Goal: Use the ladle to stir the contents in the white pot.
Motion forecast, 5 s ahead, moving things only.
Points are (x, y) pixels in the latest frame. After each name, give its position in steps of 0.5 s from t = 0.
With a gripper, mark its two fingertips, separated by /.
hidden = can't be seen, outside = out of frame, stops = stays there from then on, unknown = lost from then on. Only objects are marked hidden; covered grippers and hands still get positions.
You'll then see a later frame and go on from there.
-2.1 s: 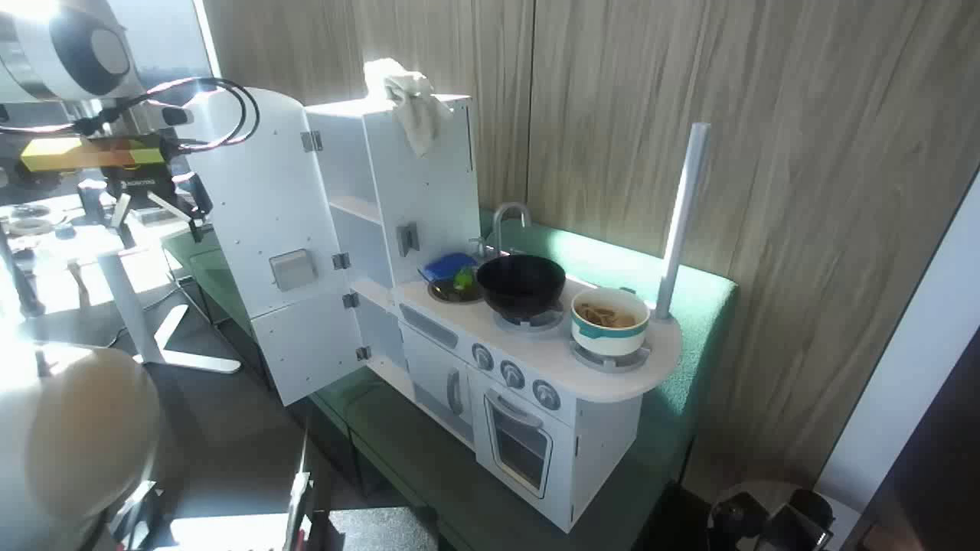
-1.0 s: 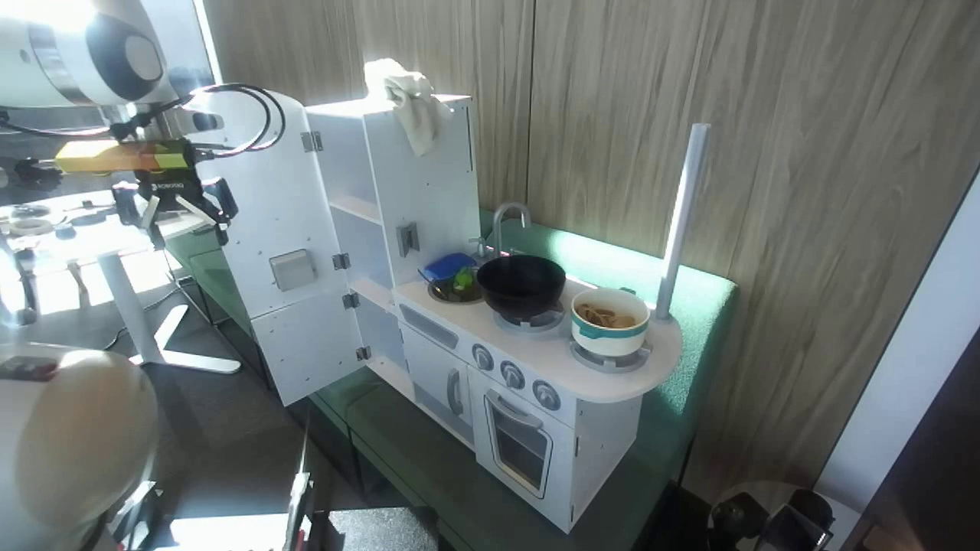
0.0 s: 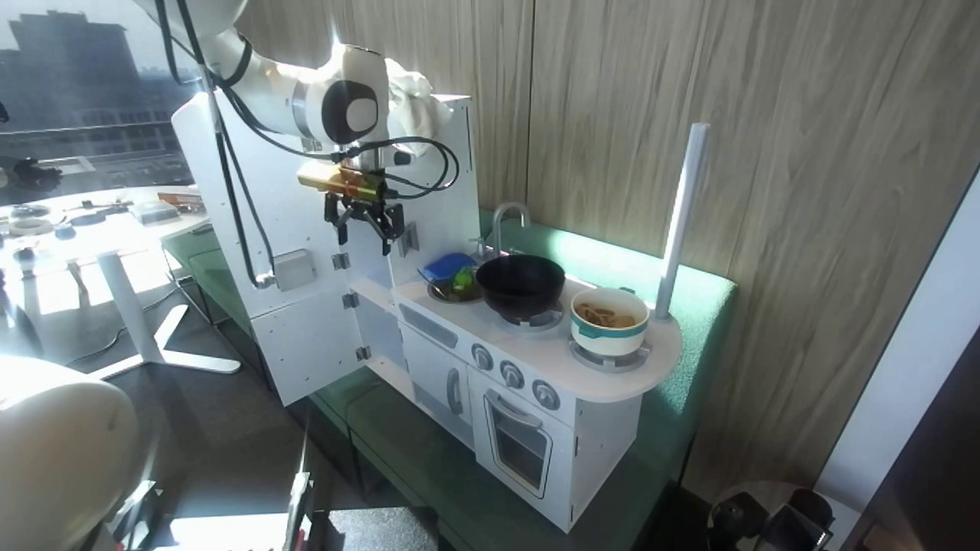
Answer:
gripper: (385, 253)/(345, 244) (396, 256)/(358, 241) (397, 258)/(359, 244) (427, 274)/(384, 274) (453, 280)/(414, 296) (452, 239)/(420, 263) (439, 253)/(406, 274) (432, 261)/(400, 281) (441, 262)/(409, 281) (431, 271)/(417, 279) (429, 271)/(427, 273)

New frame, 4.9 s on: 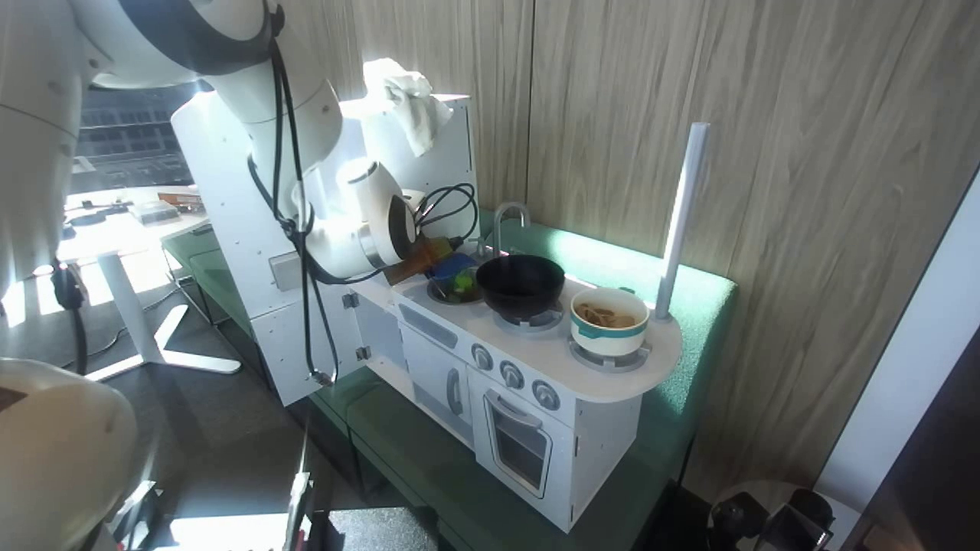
metal ladle: (438, 286) (445, 277) (459, 249) (475, 224) (505, 193) (545, 195) (566, 218) (584, 248) (589, 270) (591, 279) (592, 279)
gripper: (429, 274)/(426, 275) (435, 259)/(433, 260) (444, 219)/(442, 220) (458, 181)/(456, 182) (496, 151)/(493, 152) (542, 158)/(538, 157) (571, 173)/(568, 173) (591, 210)/(588, 209) (594, 236)/(590, 235) (605, 244)/(602, 243) (618, 242)/(615, 241)

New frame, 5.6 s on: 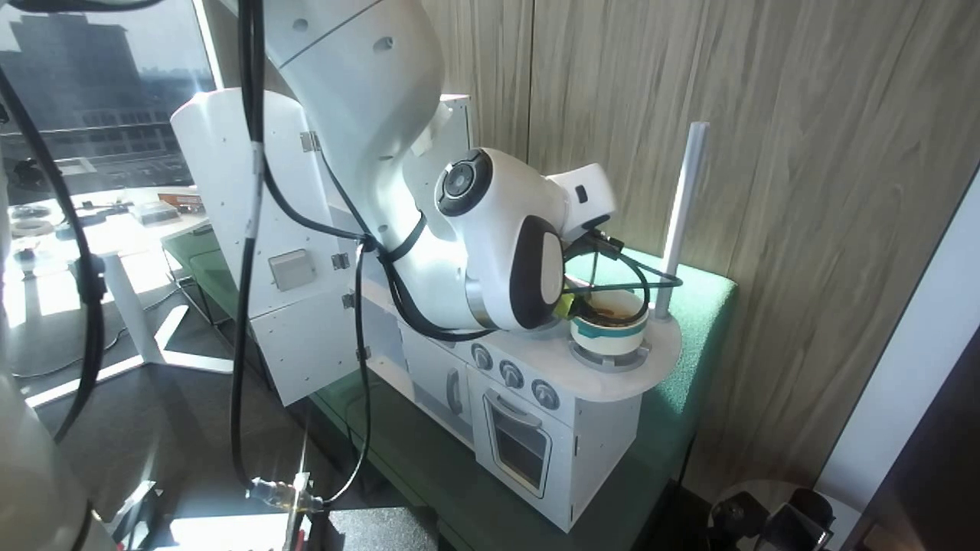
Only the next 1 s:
metal ladle: (593, 280) (601, 295) (609, 309)

